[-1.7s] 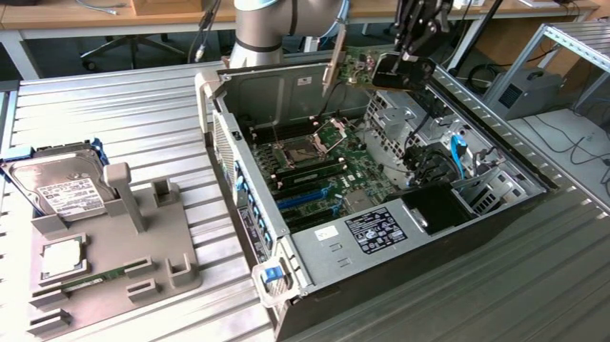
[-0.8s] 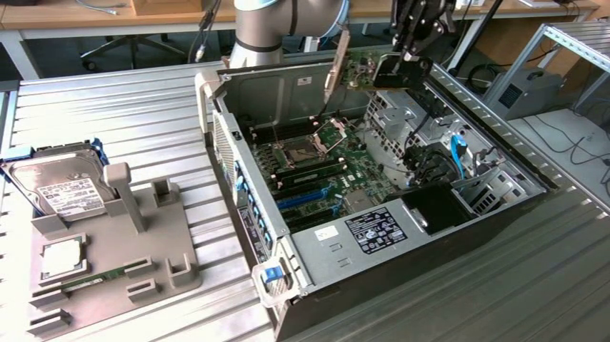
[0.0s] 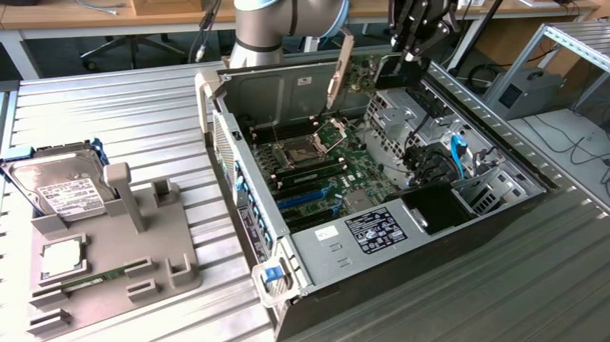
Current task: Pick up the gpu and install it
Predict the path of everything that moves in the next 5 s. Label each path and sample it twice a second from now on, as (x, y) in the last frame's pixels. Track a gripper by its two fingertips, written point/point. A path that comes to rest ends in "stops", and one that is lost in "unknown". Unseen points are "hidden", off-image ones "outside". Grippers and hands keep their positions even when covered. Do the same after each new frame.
green graphics card with black fan: (379, 72) (379, 74) (378, 76) (377, 78) (377, 80) (376, 82) (376, 84) (375, 85) (373, 85) (370, 86) (366, 87)
gripper: (405, 74)/(399, 66) (404, 76)/(398, 68) (403, 78)/(397, 70) (402, 80)/(396, 72) (401, 82)/(395, 74) (400, 84)/(394, 77) (399, 86)/(394, 78) (399, 86)/(393, 79) (397, 86)/(391, 79) (394, 88)/(388, 80) (390, 89)/(384, 81)

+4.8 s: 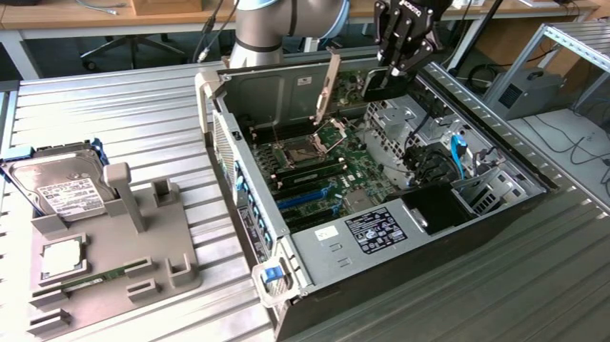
green graphics card with black fan: (368, 86) (363, 88) (358, 88) (353, 90) (347, 92) (340, 92) (338, 93) (337, 95) stops
gripper: (392, 88)/(386, 81) (387, 89)/(381, 81) (382, 89)/(376, 82) (377, 90)/(371, 82) (371, 91)/(365, 83) (364, 92)/(359, 85) (362, 93)/(358, 85) (361, 94)/(356, 86) stops

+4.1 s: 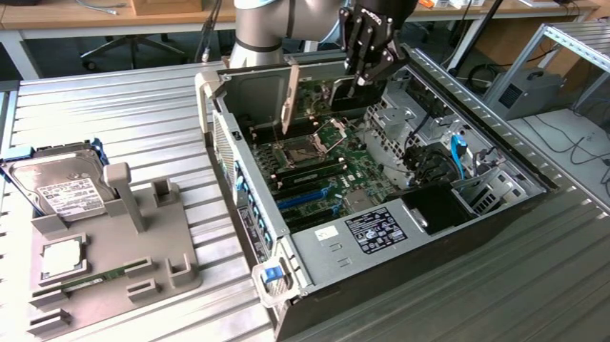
green graphics card with black fan: (336, 97) (335, 98) (334, 98) (333, 99) (332, 100) (331, 100) (330, 101) (330, 102) (329, 102) (328, 106) (327, 110)
gripper: (359, 97)/(355, 89) (358, 97)/(354, 90) (357, 98)/(353, 90) (356, 98)/(352, 91) (356, 99)/(351, 91) (355, 99)/(350, 92) (354, 100)/(349, 93) (353, 101)/(349, 93) (353, 102)/(348, 94) (351, 104)/(347, 97) (350, 108)/(345, 100)

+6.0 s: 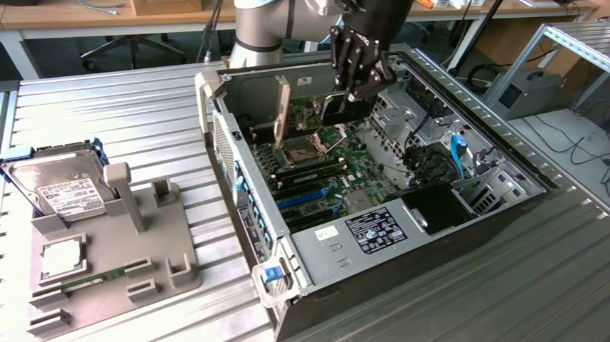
green graphics card with black fan: (327, 113) (328, 115) (329, 117) (328, 119) (327, 122) (326, 125) (325, 129) (324, 131) stops
gripper: (350, 111)/(345, 104) (351, 113)/(346, 106) (352, 115)/(347, 108) (351, 117)/(346, 109) (350, 120)/(345, 112) (349, 124)/(344, 116) (347, 128)/(342, 120) (346, 131)/(341, 123) (345, 133)/(340, 126) stops

